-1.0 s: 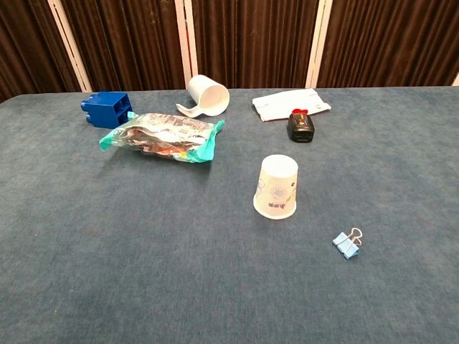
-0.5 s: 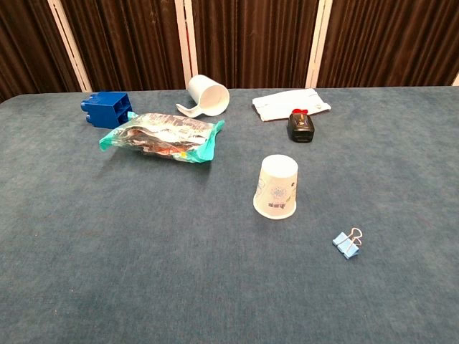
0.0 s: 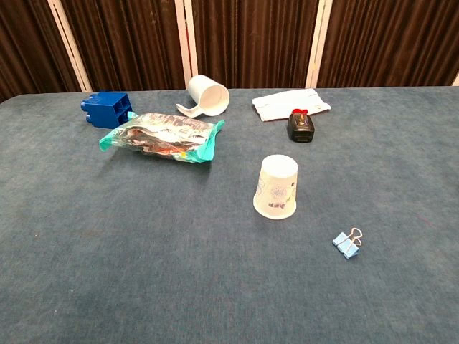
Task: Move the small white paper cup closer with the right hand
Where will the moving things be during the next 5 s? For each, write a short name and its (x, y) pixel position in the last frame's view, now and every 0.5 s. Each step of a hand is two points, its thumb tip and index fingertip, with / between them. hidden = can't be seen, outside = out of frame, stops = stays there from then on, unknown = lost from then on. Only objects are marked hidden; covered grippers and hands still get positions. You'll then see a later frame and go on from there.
small white paper cup: (276, 187) (276, 187) (276, 187) (276, 187) (278, 186) (288, 179) (329, 176) (357, 195) (354, 224) (354, 236) (354, 236)
right robot hand: outside (410, 133)/(373, 66) (312, 158)/(278, 97) (287, 180)/(258, 126) (285, 190)/(260, 147) (292, 181)/(273, 153) (334, 176)/(314, 155) (365, 197)/(340, 175) (361, 228)/(336, 203) (368, 235)/(322, 168) (457, 176)/(410, 105)

